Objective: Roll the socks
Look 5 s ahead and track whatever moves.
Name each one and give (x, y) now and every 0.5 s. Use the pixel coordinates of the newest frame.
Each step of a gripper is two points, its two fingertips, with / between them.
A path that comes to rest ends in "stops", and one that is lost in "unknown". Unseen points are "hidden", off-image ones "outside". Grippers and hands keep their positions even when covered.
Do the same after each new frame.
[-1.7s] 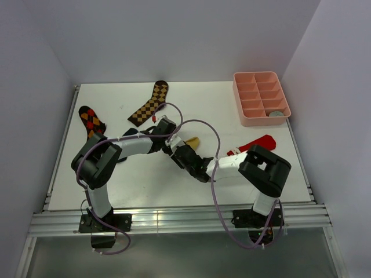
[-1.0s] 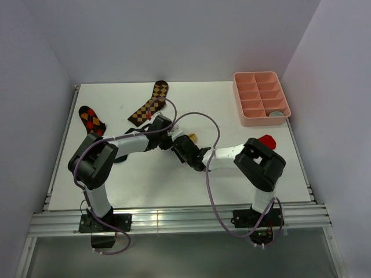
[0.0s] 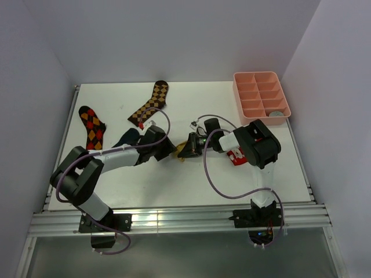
robot's left gripper: (168, 154)/(176, 149) (171, 154)/(176, 150) (177, 150)/(177, 150) (176, 150)/(176, 150) (176, 150)/(176, 150) (175, 150)/(175, 150) (166, 152)/(174, 147) (168, 152)/(175, 147) (171, 150)/(174, 148) stops
robot's right gripper: (179, 156)/(179, 156) (181, 154)/(181, 154) (183, 152)/(186, 152) (181, 156)/(185, 152) (179, 157)/(184, 153) (179, 153)/(179, 153) (178, 153)/(178, 153) (177, 153)/(177, 153) (179, 153)/(179, 153) (181, 151)/(185, 150) (178, 155)/(180, 153)

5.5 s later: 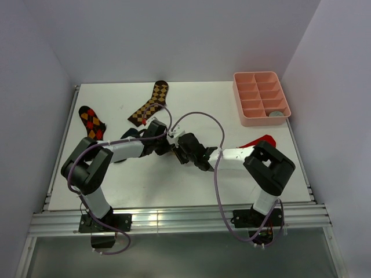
robot's left gripper: (172, 149)/(172, 149) (170, 148)/(170, 148) (163, 149)/(170, 143) (161, 151)/(170, 145) (161, 154)/(168, 149) (159, 158)/(168, 150) (161, 156)/(168, 150) (166, 150)/(166, 150) stops
robot's right gripper: (177, 155)/(181, 152) (173, 154)/(177, 150) (173, 153)/(173, 153) (173, 156)/(173, 156) (172, 157)/(172, 157) (172, 157)/(172, 157) (171, 157)/(171, 157) (172, 156)/(172, 156) (173, 154)/(177, 152) (169, 155)/(174, 151) (169, 159)/(173, 155)

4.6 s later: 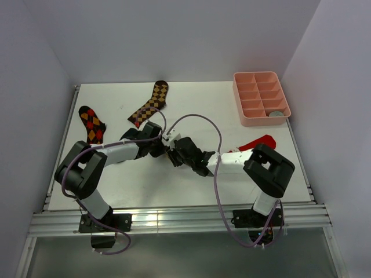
robot's left gripper: (167, 151)/(167, 151) (167, 151)/(167, 150) (165, 151)/(170, 148) (154, 149)/(164, 141) (152, 157)/(161, 148) (160, 155)/(167, 149) (166, 151)/(166, 151) (168, 149)/(168, 149) stops
robot's right gripper: (169, 156)/(174, 152) (168, 159)/(173, 155) (171, 156)/(171, 156) (170, 157)/(170, 157) (169, 158)/(169, 158) (168, 159)/(169, 159) (171, 158)/(171, 158) (173, 154)/(177, 152) (170, 156)/(176, 151) (169, 160)/(174, 154) (171, 155)/(171, 155)

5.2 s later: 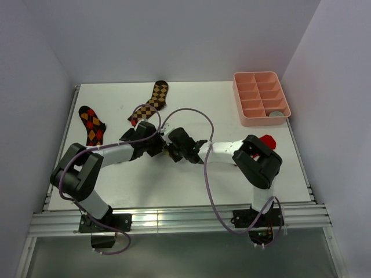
yellow sock: (168, 152) (170, 152) (171, 152) (172, 150) (173, 149) (174, 149) (174, 150) hidden hidden hidden (172, 143)
robot's left gripper: (162, 150)/(168, 146) (161, 152)/(169, 145) (163, 151)/(169, 146) (167, 149)/(170, 146) (170, 146)/(170, 146) (171, 147)/(171, 147) (171, 147)/(171, 147) (171, 147)/(171, 147) (171, 146)/(171, 146) (166, 143)/(166, 142) (160, 143)/(167, 136)
robot's right gripper: (171, 154)/(171, 154) (172, 154)/(172, 154) (173, 153)/(173, 153) (174, 153)/(174, 153) (175, 152)/(176, 152) (178, 152)/(183, 151) (174, 151)/(179, 148) (172, 154)/(178, 149) (171, 154)/(176, 149) (170, 150)/(170, 150) (178, 148)/(178, 148)

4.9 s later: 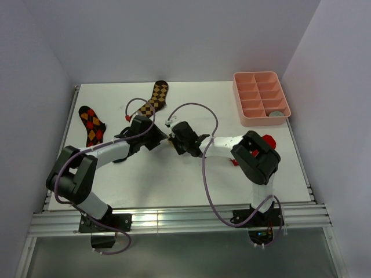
yellow sock: (172, 143) (173, 146) (174, 148) (174, 148) (175, 148) (175, 148) (175, 148) hidden (179, 144) (201, 129) (224, 114)
robot's left gripper: (160, 143)/(167, 136) (162, 147)/(170, 139) (169, 149)/(176, 143) (170, 145)/(176, 140) (173, 143)/(173, 143) (173, 144)/(173, 144) (173, 144)/(173, 144) (173, 144)/(173, 144) (172, 144)/(173, 143) (163, 144)/(172, 137) (138, 123)/(151, 111)
robot's right gripper: (177, 148)/(177, 148) (179, 151)/(179, 151) (179, 152)/(179, 152) (179, 152)/(179, 152) (178, 152)/(181, 151) (179, 151)/(187, 146) (175, 151)/(183, 145) (175, 154)/(180, 149) (178, 150)/(178, 150) (190, 152)/(191, 151) (216, 126)/(218, 126)

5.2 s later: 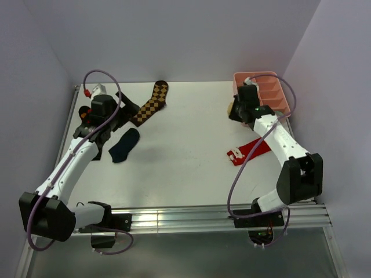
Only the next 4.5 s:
yellow sock: (231, 109) hidden (268, 101) (271, 104) (271, 106) stops
robot's left gripper: (123, 119)/(138, 107) (99, 120)/(119, 110) (92, 127)/(112, 117) (92, 128)/(112, 118) (92, 130)/(112, 120) (92, 130)/(112, 120) (92, 130)/(112, 120) (93, 130)/(113, 120) (98, 130)/(117, 120) (117, 140)/(134, 130)
robot's right gripper: (232, 116)/(233, 116) (262, 103)/(263, 104) (267, 100)/(268, 101) (272, 103)/(272, 104) (270, 106)/(271, 107) (269, 102)/(273, 108) (269, 102)/(273, 108) (268, 101)/(273, 108) (255, 85)/(263, 92) (213, 121)/(222, 123)

